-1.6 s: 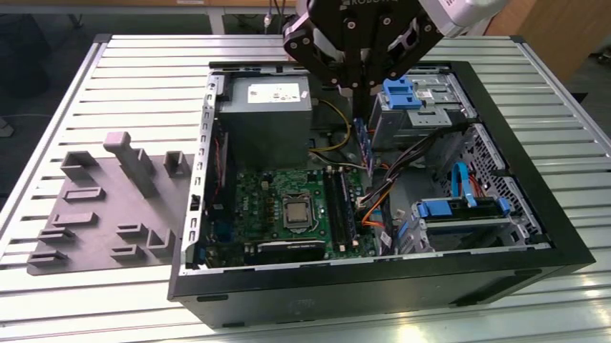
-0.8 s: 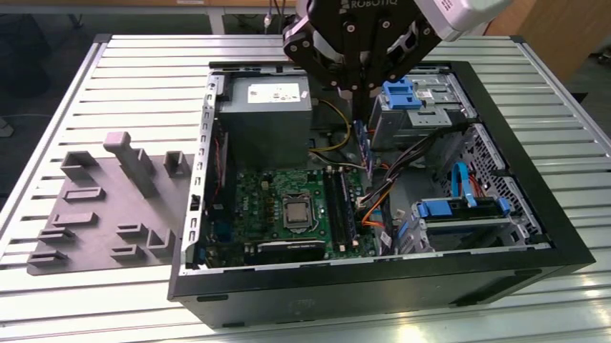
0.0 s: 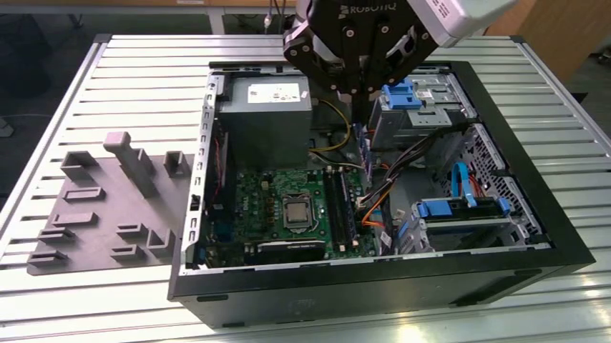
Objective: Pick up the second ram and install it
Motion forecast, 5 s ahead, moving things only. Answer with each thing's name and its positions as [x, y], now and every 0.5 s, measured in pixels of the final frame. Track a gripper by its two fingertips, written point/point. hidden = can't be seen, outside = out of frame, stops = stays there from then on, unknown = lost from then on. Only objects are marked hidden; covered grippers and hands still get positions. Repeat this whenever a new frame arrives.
blue RAM stick: [363, 152] [363, 154] [363, 156] [362, 157] [362, 159] [362, 160] [362, 162] [361, 164] [361, 166] stops
gripper: [359, 120]/[358, 120] [359, 122]/[357, 122] [358, 123]/[357, 123] [358, 125]/[357, 125] [358, 126]/[357, 126] [358, 127]/[356, 127] [358, 130]/[356, 130] [357, 131]/[356, 131] [357, 133]/[356, 133] stops

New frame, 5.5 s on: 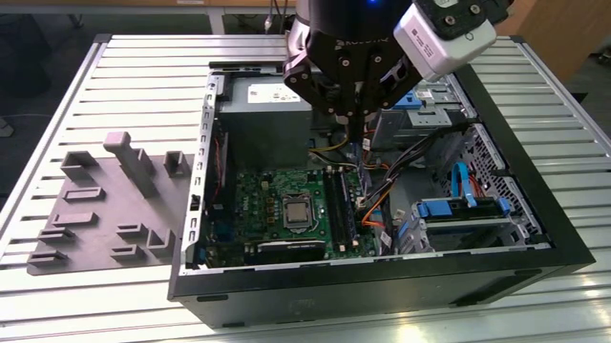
blue RAM stick: [359, 171] [359, 174] [359, 175] [358, 177] [357, 179] [357, 180] [357, 181] [356, 183] stops
gripper: [356, 139]/[355, 140] [355, 142]/[354, 142] [355, 144]/[354, 144] [355, 145]/[353, 146] [354, 147]/[353, 147] [354, 148]/[353, 149] [353, 150]/[352, 150] [353, 152]/[352, 152] [353, 153]/[351, 154] stops

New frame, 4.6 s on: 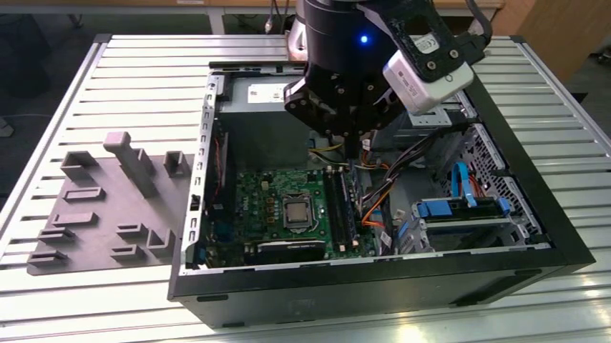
blue RAM stick: [355, 186] [354, 187] [354, 188] [354, 190] [354, 191] [353, 192] [353, 193] [352, 195] stops
gripper: [352, 156]/[351, 156] [352, 157]/[350, 158] [351, 158]/[350, 159] [351, 160]/[350, 160] [351, 162]/[349, 162] [350, 163]/[349, 164] [350, 164]/[349, 165] [349, 166]/[348, 166] stops

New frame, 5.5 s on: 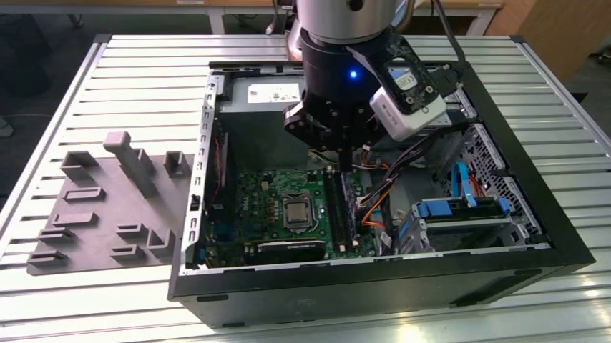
gripper: [346, 168]/[345, 169] [345, 169]/[344, 169] [345, 171]/[344, 171] [344, 173]/[343, 173] [344, 174]/[343, 174] [344, 175]/[342, 175] [343, 176]/[342, 176] stops

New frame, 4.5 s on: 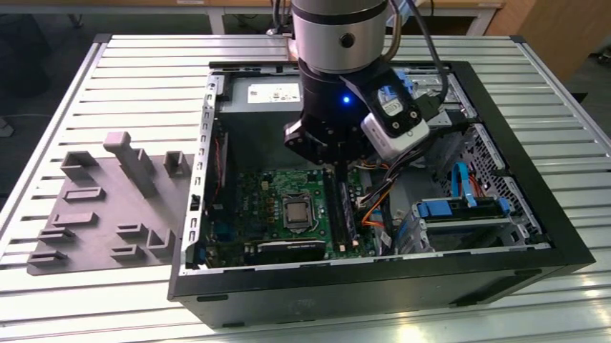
gripper: [342, 179]/[341, 180] [342, 181]/[341, 181] [342, 183]/[341, 183] [341, 184]/[340, 184] [341, 185]/[340, 185] [341, 185]/[340, 185] [340, 187]/[339, 187] [339, 189]/[339, 189] stops

